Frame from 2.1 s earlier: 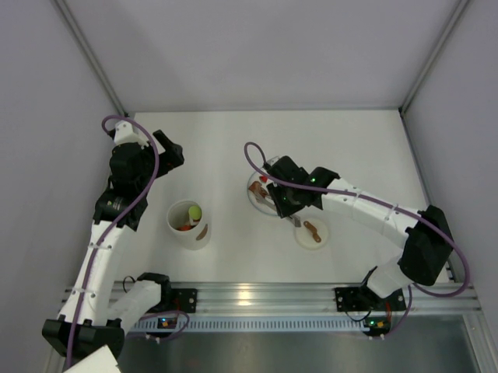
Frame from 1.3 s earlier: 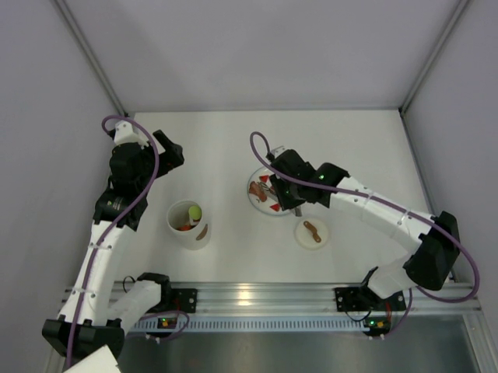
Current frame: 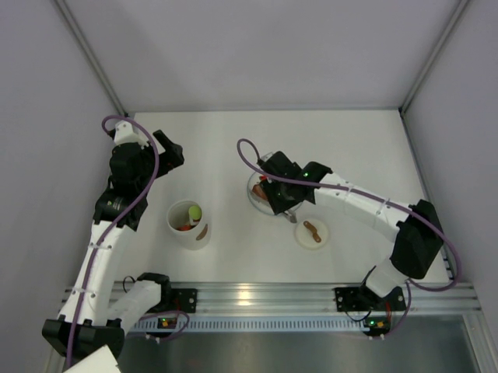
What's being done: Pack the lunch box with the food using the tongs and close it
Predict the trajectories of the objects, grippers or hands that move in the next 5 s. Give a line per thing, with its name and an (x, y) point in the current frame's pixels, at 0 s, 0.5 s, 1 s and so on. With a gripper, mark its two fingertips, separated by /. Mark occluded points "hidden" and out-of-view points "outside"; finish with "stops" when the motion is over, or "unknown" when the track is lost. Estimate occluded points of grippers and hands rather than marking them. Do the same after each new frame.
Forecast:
metal tongs: (274, 206) (274, 205) (273, 203) (274, 200) (281, 203) (290, 210) (287, 212) (284, 213) (282, 213) (283, 207) (289, 203)
right gripper: (276, 214)/(282, 207) (276, 212)/(282, 205) (277, 209)/(282, 203) (278, 207)/(283, 201) (284, 210)/(288, 204) (291, 215)/(295, 209) (290, 217)/(293, 211) (288, 218)/(292, 213) (287, 216)/(290, 212) (289, 210)/(292, 206) (294, 207)/(298, 202)

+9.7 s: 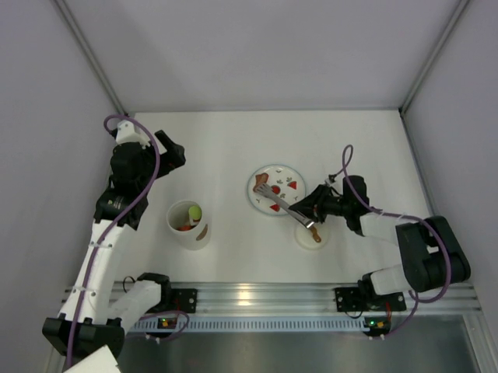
metal tongs: (284, 206) (288, 204) (277, 205) (252, 211) (240, 217) (235, 218) (233, 217) (231, 216) (234, 209) (242, 196) (287, 175)
reddish-brown meat piece: (260, 182) (261, 179) (240, 184) (202, 196) (190, 208) (186, 211) (185, 210) (183, 214) stops
right gripper: (289, 210)/(293, 205) (293, 208)/(296, 203) (283, 209)/(286, 204) (262, 213)/(264, 209) (249, 218)/(251, 214) (243, 218)/(246, 214) (241, 217)/(243, 213) (239, 217)/(242, 212) (243, 210)/(246, 205) (251, 198)/(254, 192) (294, 178)/(297, 173)

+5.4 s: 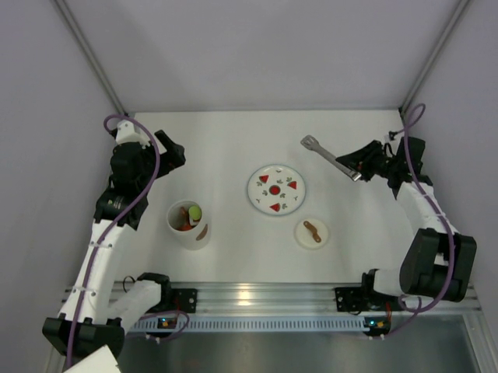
metal tongs: (331, 158) (355, 168) (359, 177) (360, 184) stops
round white lid with brown handle: (312, 232) (312, 232) (312, 232) (312, 232) (312, 232) (312, 232) (312, 232) (312, 232) (289, 214) (241, 197) (189, 197)
left gripper: (183, 162)/(181, 148) (183, 162)/(181, 148) (183, 162)/(181, 148) (183, 162)/(181, 148) (183, 162)/(181, 148) (184, 162)/(182, 148) (184, 162)/(182, 148) (184, 162)/(182, 148) (182, 162)/(180, 148) (168, 166)/(170, 153) (150, 170)/(158, 160)
right gripper: (335, 161)/(338, 157) (353, 172)/(360, 170) (346, 182)/(365, 189) (341, 185)/(372, 199) (336, 177)/(366, 191) (310, 221)/(327, 223) (307, 235)/(320, 231) (308, 236)/(316, 232) (288, 216)/(294, 212) (241, 197)/(246, 194) (188, 194)/(194, 191)

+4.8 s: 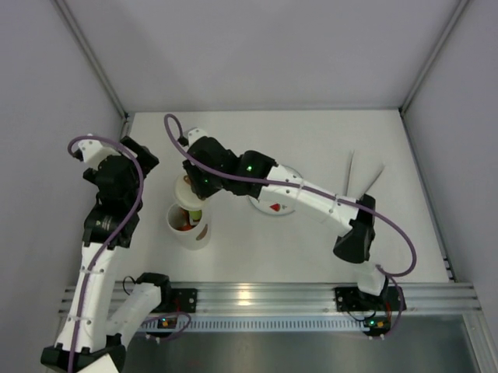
round white lid with brown handle: (192, 191) (183, 205) (182, 218) (184, 216) (184, 216) (183, 217) (186, 217) stops
left gripper: (150, 170)/(157, 160) (151, 170)/(159, 161) (160, 175)/(167, 160) (161, 173)/(168, 159) (161, 173)/(168, 159) (161, 173)/(168, 159) (161, 173)/(169, 159) (161, 172)/(170, 159) (161, 170)/(171, 159) (162, 170)/(172, 159) (169, 164)/(178, 153)
right gripper: (191, 189)/(197, 186) (183, 202)/(189, 199) (179, 215)/(185, 212) (181, 215)/(188, 211) (181, 216)/(188, 212) (176, 222)/(191, 217) (185, 224)/(196, 219) (187, 225)/(198, 220) (186, 242)/(198, 235) (189, 242)/(200, 235) (223, 215)/(236, 211)

